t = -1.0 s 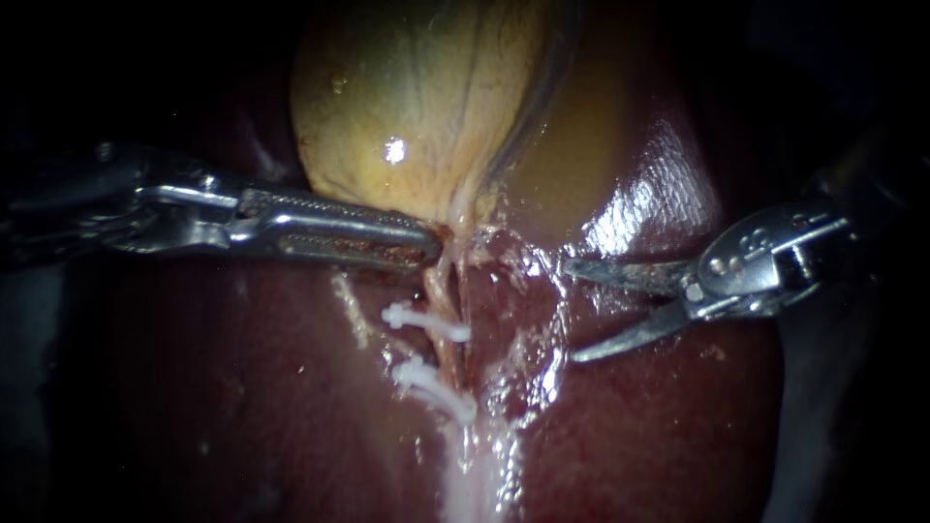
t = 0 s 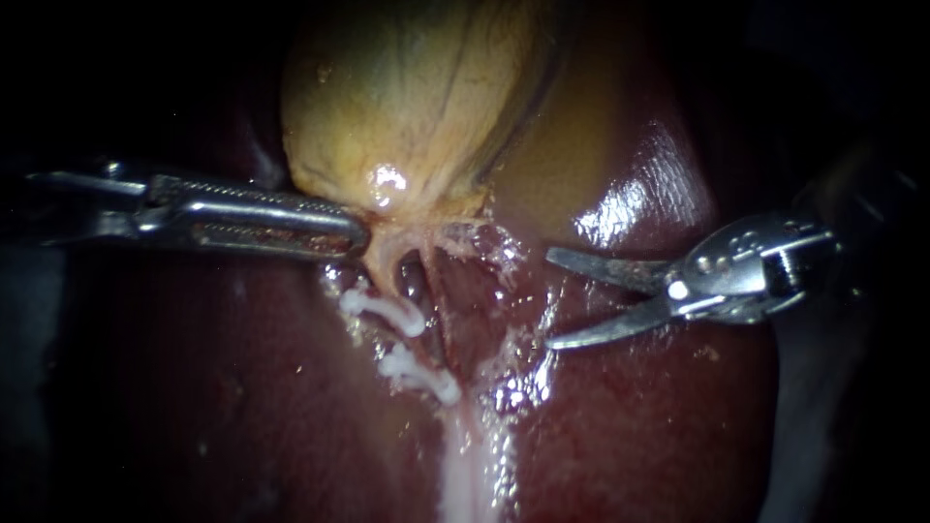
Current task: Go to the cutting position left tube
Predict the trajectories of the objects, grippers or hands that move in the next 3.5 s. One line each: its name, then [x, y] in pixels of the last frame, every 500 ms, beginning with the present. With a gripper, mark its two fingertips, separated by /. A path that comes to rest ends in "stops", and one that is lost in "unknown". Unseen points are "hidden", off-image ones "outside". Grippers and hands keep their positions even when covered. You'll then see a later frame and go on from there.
left gripper: [366, 230]/[360, 247] [369, 231]/[363, 248] [372, 234]/[366, 251] [373, 235]/[367, 252] [376, 236]/[370, 254] [379, 237]/[373, 254] stops
right gripper: [548, 253]/[548, 344] [475, 304]/[459, 382] [429, 318]/[417, 395] [416, 333]/[400, 400] [394, 345]/[389, 410] [369, 346]/[372, 412] [347, 341]/[349, 407] [330, 337]/[331, 402]

